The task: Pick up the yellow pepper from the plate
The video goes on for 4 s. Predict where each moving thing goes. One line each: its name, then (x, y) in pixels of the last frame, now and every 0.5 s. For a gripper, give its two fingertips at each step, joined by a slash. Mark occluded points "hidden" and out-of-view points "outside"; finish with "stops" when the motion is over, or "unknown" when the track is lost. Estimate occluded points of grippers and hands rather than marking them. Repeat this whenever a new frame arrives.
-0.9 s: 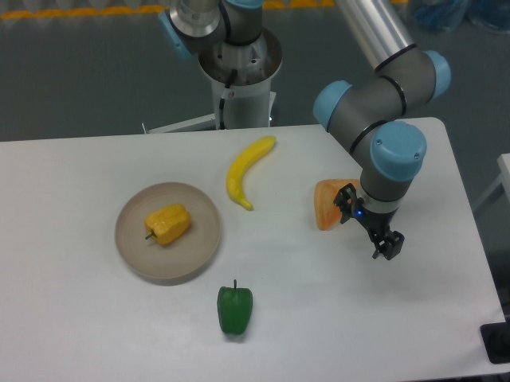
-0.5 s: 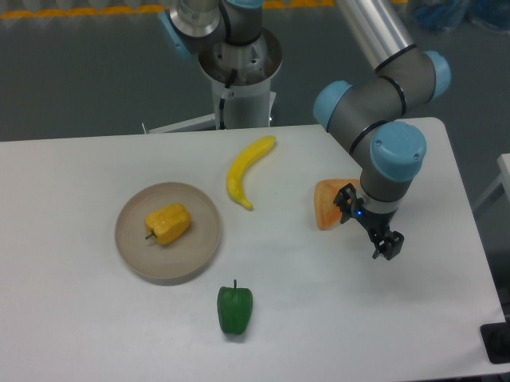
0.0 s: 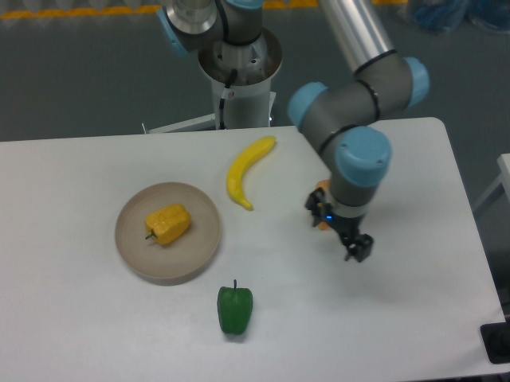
yellow bell pepper: (168, 224) (168, 224) (168, 224) (175, 226) (190, 230) (205, 235) (278, 240) (345, 235) (350, 237)
gripper: (350, 256)/(320, 225) (238, 252)/(213, 221) (184, 233)/(159, 202) (178, 234)/(152, 205) (172, 233)/(155, 215) (191, 233)/(175, 218) (295, 246)/(275, 232) (362, 238)/(345, 224) (362, 243)/(346, 230)

